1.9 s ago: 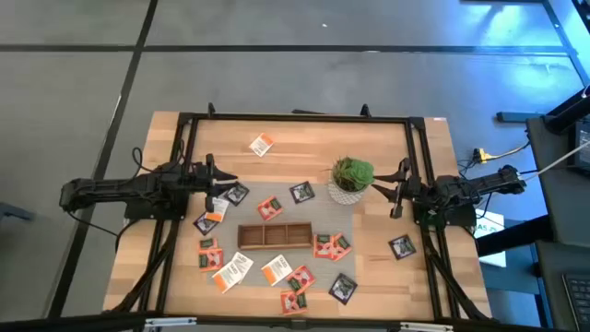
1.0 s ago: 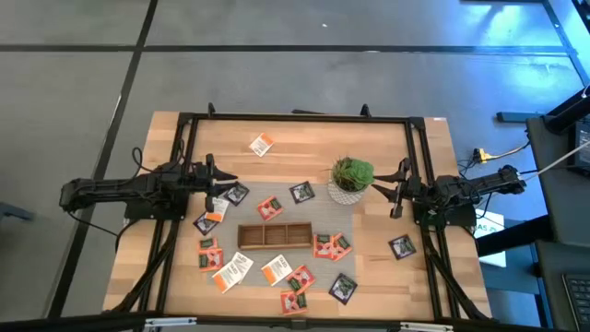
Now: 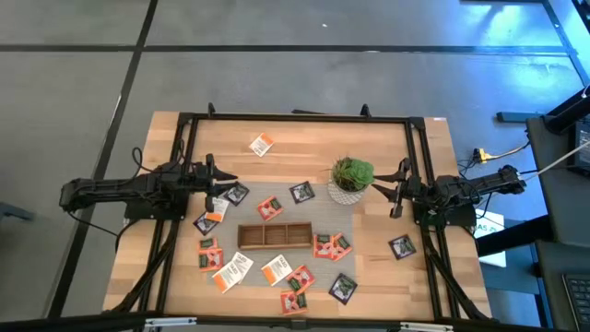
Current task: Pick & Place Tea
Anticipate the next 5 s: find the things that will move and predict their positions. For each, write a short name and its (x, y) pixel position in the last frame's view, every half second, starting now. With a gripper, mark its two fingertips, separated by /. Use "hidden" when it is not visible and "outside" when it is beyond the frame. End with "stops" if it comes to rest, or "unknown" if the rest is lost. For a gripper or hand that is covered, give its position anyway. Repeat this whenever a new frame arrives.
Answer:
robot's left gripper: (238, 179)/(239, 184) (238, 179)/(239, 184) (239, 179)/(239, 184) (238, 179)/(239, 184) (238, 178)/(239, 184) (238, 178)/(239, 183) (237, 176)/(236, 182) (287, 201)/(286, 208) (334, 231)/(332, 238) (336, 255)/(336, 256) (334, 255)/(334, 255)
robot's right gripper: (371, 184)/(373, 177) (371, 184)/(373, 177) (372, 184)/(373, 177) (372, 187)/(372, 181) (373, 188)/(373, 175) (372, 189)/(372, 177) (375, 203)/(370, 188) (346, 217)/(347, 203) (353, 240)/(358, 228) (346, 251)/(353, 240) (344, 253)/(352, 243)

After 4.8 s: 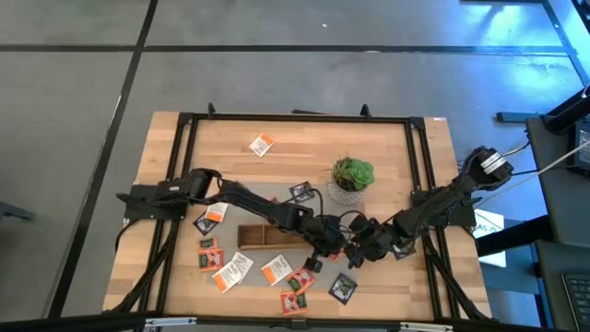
red tea packet: (339, 246) (338, 247) (335, 247) (335, 246) (338, 244) (337, 243) (331, 239) (312, 224) (295, 215) (289, 222) (290, 222)
robot's left gripper: (337, 255)/(337, 255) (331, 256)/(331, 256) (331, 256)/(331, 256) (331, 256)/(331, 257) (333, 255)/(333, 255) (333, 244)/(333, 244) (320, 225)/(320, 226) (294, 197)/(294, 198) (285, 196)/(286, 197) stops
robot's right gripper: (344, 252)/(351, 241) (343, 254)/(351, 245) (340, 255)/(347, 246) (344, 252)/(347, 249) (347, 249)/(347, 249) (349, 245)/(349, 245) (344, 239)/(344, 239) (325, 221)/(325, 221) (310, 212)/(310, 212) (304, 219)/(304, 219) (304, 218)/(304, 218)

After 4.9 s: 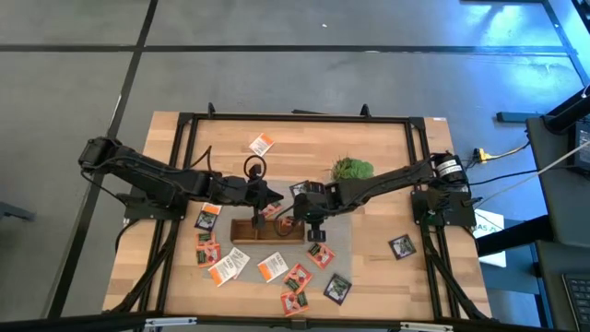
robot's left gripper: (284, 197)/(284, 198) (284, 197)/(284, 198) (285, 197)/(285, 197) (304, 219)/(304, 219) (322, 253)/(322, 254) (324, 238)/(324, 238) (327, 214)/(327, 215) (327, 217)/(327, 218) (324, 272)/(324, 272) (328, 289)/(328, 289) (334, 301)/(334, 301)
robot's right gripper: (304, 218)/(304, 218) (304, 219)/(304, 217) (322, 220)/(323, 214) (340, 254)/(339, 249) (344, 259)/(343, 254) (337, 247)/(336, 242) (332, 233)/(332, 228) (330, 231)/(330, 227) (333, 252)/(332, 247) (342, 272)/(341, 262) (347, 280)/(348, 271)

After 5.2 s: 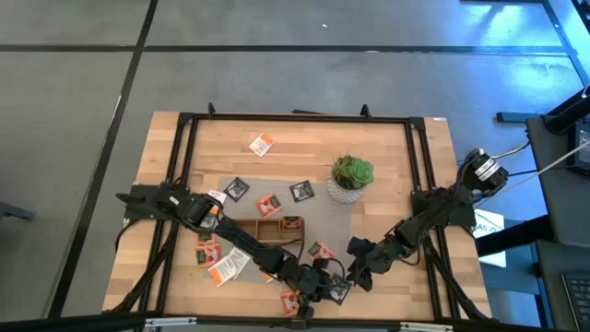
black tea packet: (337, 289) (337, 288) (337, 287) (329, 279) (315, 266) (284, 223) (270, 217) (268, 220) stops
robot's left gripper: (332, 299)/(332, 299) (332, 292)/(332, 292) (331, 291)/(331, 291) (329, 296)/(329, 296) (312, 279)/(312, 279) (276, 270)/(276, 270) (261, 277)/(261, 277) (261, 279)/(261, 279) (261, 277)/(261, 278) (281, 273)/(281, 274) (310, 263)/(310, 263)
robot's right gripper: (347, 280)/(349, 272) (345, 286)/(347, 279) (346, 286)/(347, 283) (346, 284)/(346, 284) (327, 270)/(327, 270) (292, 214)/(292, 214) (280, 218)/(280, 218) (279, 218)/(279, 216) (278, 219)/(278, 215) (311, 251)/(311, 246) (327, 258)/(328, 253)

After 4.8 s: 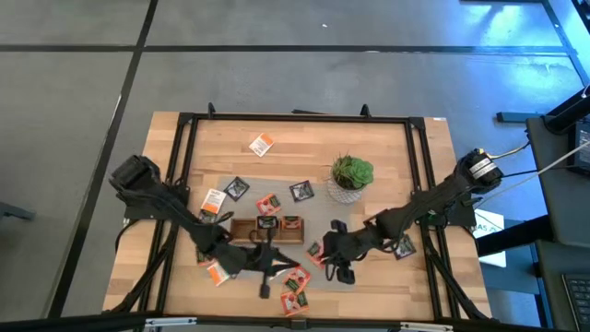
red tea packet: (319, 254) (319, 254) (319, 254) (319, 254) (319, 253) (319, 253) (322, 251) (321, 241) (319, 233) stops
robot's left gripper: (300, 265)/(300, 265) (318, 272)/(318, 272) (316, 285)/(316, 285) (313, 288)/(313, 288) (312, 286)/(312, 286) (312, 286)/(312, 286) (312, 285)/(312, 286) (307, 269)/(307, 269) (295, 264)/(295, 264) (305, 254)/(305, 254) (312, 242)/(314, 247)
robot's right gripper: (323, 263)/(322, 258) (322, 249)/(323, 244) (321, 246)/(320, 235) (317, 250)/(316, 237) (319, 247)/(319, 239) (320, 244)/(320, 242) (322, 242)/(322, 242) (320, 230)/(320, 230) stops

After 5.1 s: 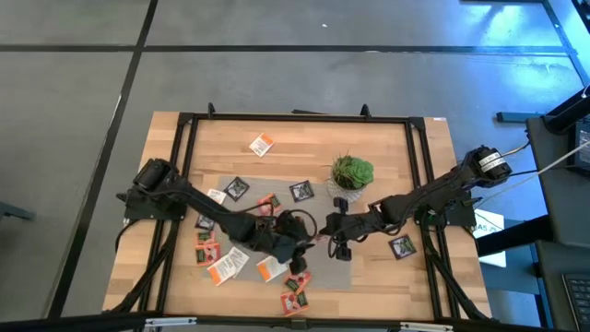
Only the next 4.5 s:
red tea packet: (320, 236) (322, 244) (322, 244) (322, 247) (308, 240) (294, 227) stops
robot's left gripper: (312, 239)/(314, 245) (314, 241)/(316, 248) (314, 243)/(315, 247) (314, 247)/(314, 248) (303, 237)/(303, 237) (290, 224)/(290, 224) (288, 220)/(288, 220) (291, 219)/(291, 219) stops
robot's right gripper: (320, 234)/(320, 234) (318, 238)/(318, 238) (317, 238)/(317, 238) (319, 243)/(319, 240) (332, 242)/(332, 230) (336, 250)/(337, 238) stops

